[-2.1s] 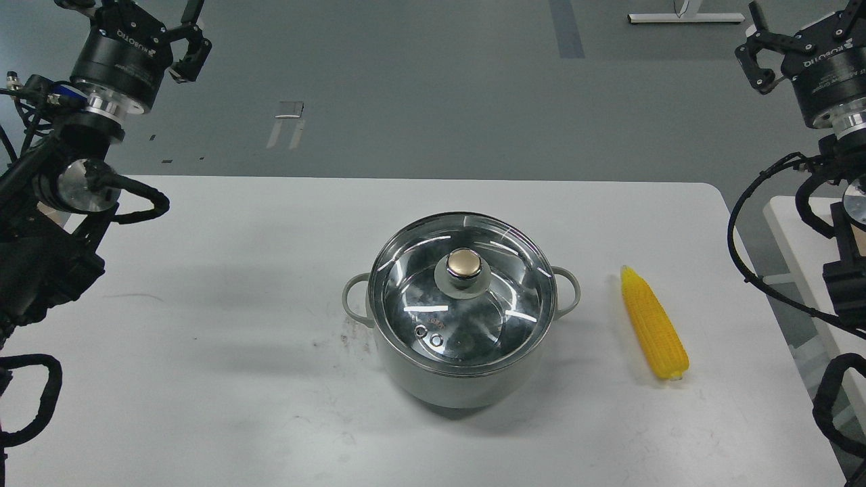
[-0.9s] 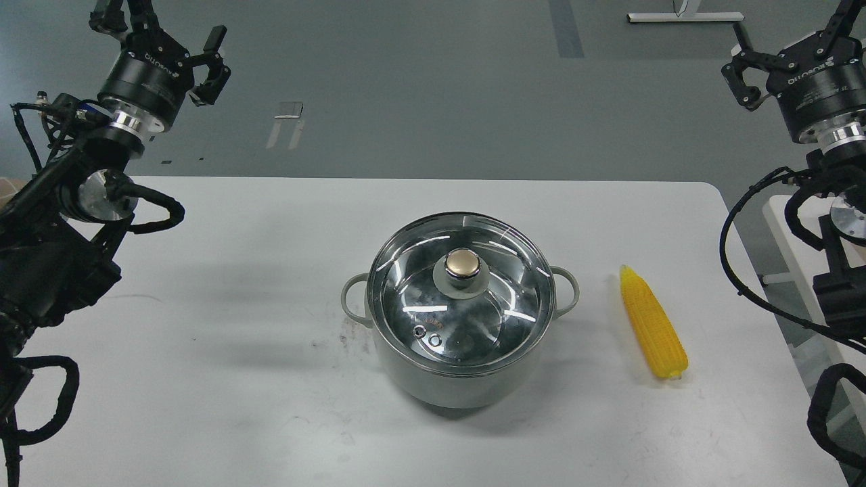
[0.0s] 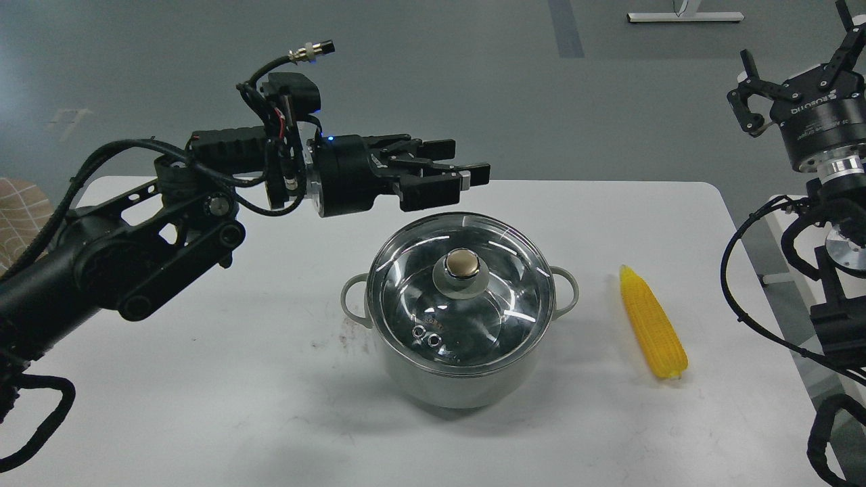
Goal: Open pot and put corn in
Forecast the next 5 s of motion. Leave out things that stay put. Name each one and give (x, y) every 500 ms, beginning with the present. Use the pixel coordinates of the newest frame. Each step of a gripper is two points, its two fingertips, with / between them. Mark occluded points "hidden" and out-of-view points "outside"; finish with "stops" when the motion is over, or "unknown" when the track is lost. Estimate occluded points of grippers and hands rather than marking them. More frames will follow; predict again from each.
glass pot lid: (461, 291) (461, 291) (461, 291) (461, 291) (453, 264) (412, 221) (180, 235) (161, 280) (172, 306) stops
robot's left gripper: (488, 167)/(456, 148) (514, 266)/(490, 219) (501, 279)/(482, 243) (496, 278)/(479, 249) (495, 271)/(485, 254) (456, 186)/(444, 169) (204, 184)/(189, 178) (158, 253)/(140, 251) (186, 273)/(152, 270) (173, 220)/(133, 222) outside/(113, 8)
robot's right gripper: (843, 3)/(753, 47) (843, 8)/(755, 51) (838, 9)/(750, 51) (838, 3)/(749, 46) (834, 3)/(746, 46) (836, 2)/(748, 45) (835, 8)/(747, 50) (832, 19)/(746, 60) (815, 20)/(731, 61) (820, 27)/(735, 69) outside/(799, 49)

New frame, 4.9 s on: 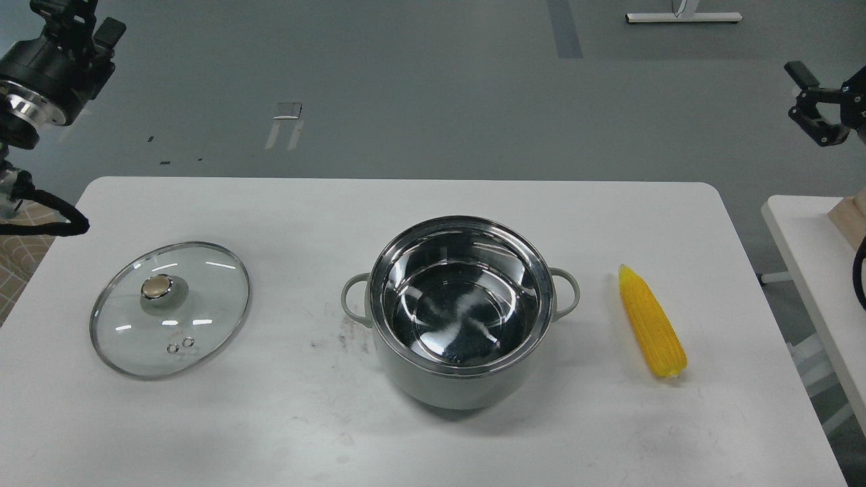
yellow corn cob: (655, 325) (655, 325) (655, 325) (655, 325) (656, 325) (679, 299) (573, 167) (480, 268) (471, 295) (466, 304) (460, 314)
robot's left gripper: outside/(113, 24) outside outside outside outside outside outside outside outside outside outside/(221, 7)
robot's right gripper: outside/(791, 59) (691, 95)/(715, 135) (640, 248)/(690, 245) (623, 310)/(664, 302) (638, 320)/(663, 313) (664, 302)/(664, 302) (580, 149)/(580, 149) (465, 259)/(465, 259) (450, 293)/(487, 275) (450, 221)/(498, 207) outside

